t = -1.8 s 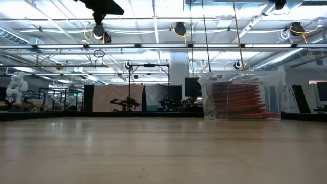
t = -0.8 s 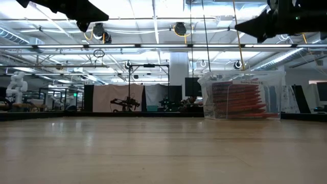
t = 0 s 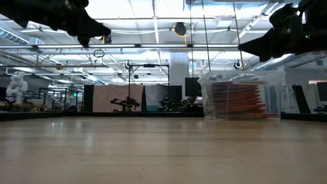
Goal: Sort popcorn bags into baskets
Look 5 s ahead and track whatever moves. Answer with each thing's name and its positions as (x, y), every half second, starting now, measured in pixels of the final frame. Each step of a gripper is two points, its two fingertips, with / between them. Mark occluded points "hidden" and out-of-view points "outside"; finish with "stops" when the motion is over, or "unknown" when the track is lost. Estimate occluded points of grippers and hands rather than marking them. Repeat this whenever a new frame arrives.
robot's left gripper: (111, 31)/(111, 31) (104, 41)/(104, 41) (94, 52)/(94, 52) (90, 51)/(90, 51) (85, 53)/(85, 53) (83, 50)/(83, 50) (82, 49)/(82, 49) (80, 46)/(80, 46) (81, 44)/(80, 43) stops
robot's right gripper: (238, 49)/(238, 49) (243, 48)/(243, 48) (244, 49)/(244, 49) (244, 41)/(244, 41) (249, 41)/(249, 41) (251, 47)/(251, 47) stops

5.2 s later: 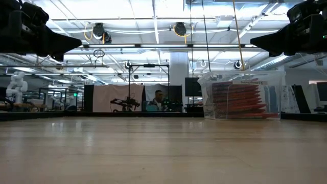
robot's right gripper: (251, 46)/(251, 46) (253, 46)/(253, 46) (261, 45)/(261, 45) stops

